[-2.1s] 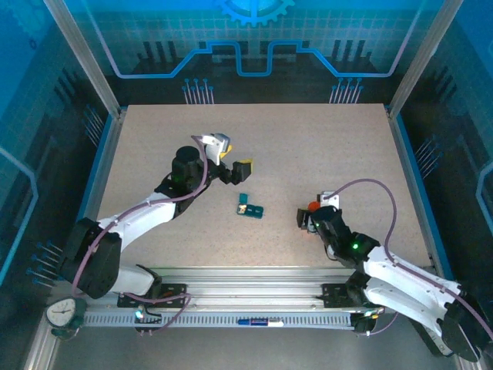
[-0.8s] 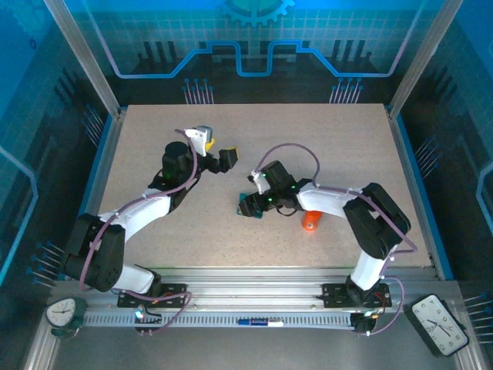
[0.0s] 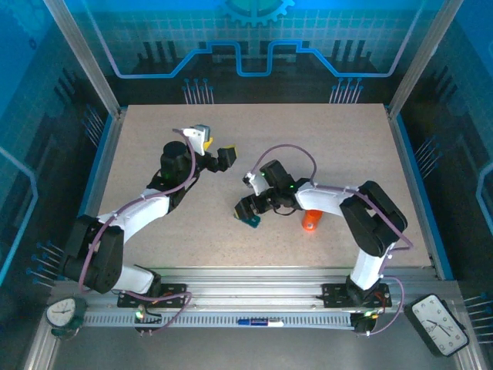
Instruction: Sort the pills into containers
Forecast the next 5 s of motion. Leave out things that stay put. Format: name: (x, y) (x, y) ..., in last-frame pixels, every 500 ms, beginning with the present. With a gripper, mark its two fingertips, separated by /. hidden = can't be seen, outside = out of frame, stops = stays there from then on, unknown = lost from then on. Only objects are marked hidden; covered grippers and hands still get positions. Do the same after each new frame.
teal pill organizer: (248, 215) (248, 215) (247, 215) (246, 215) (247, 213) (248, 212) (250, 208) stops
robot's left gripper: (212, 140)/(234, 147) (213, 141)/(234, 147) (214, 141)/(234, 147) (213, 141)/(234, 147) (213, 141)/(234, 147) (213, 141)/(234, 147) (213, 141)/(233, 147) (215, 141)/(236, 147) (226, 151)/(235, 154) (236, 168)/(236, 168) (239, 184)/(239, 184)
robot's right gripper: (237, 212)/(248, 207) (242, 215)/(256, 205) (243, 226)/(255, 214) (246, 223)/(252, 217) (248, 221)/(255, 213) (250, 225)/(263, 211) (258, 214)/(272, 202) (256, 203)/(271, 194) (255, 203)/(271, 197) stops

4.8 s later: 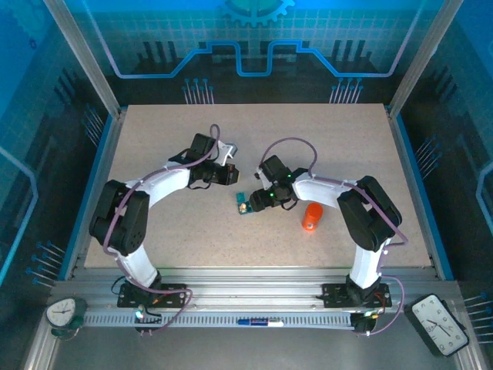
robot's left gripper: (238, 178)/(238, 178) (241, 192)/(241, 192) (246, 197)/(246, 197) (245, 206)/(245, 206) (242, 202)/(243, 202) (238, 183)/(238, 183) (239, 197)/(240, 197) (242, 207)/(242, 207) (243, 212)/(243, 212) stops

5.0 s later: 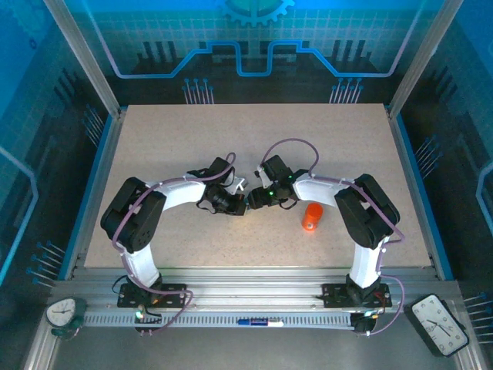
robot's left gripper: (243, 214)/(244, 214) (244, 211)/(245, 211) (240, 195)/(242, 196) (240, 205)/(242, 205) (240, 209)/(242, 210) (239, 209)/(241, 209) (240, 209)/(241, 209) (241, 194)/(244, 195) (204, 150)/(228, 154) (161, 164)/(188, 166) (168, 178)/(193, 180)
robot's right gripper: (253, 203)/(267, 200) (252, 201)/(267, 197) (252, 200)/(266, 197) (252, 200)/(266, 197) (251, 200)/(266, 197) (251, 200)/(266, 197) (251, 199)/(265, 196) (252, 193)/(266, 191) (275, 150)/(297, 151) (333, 165)/(360, 170) (329, 178)/(355, 179)

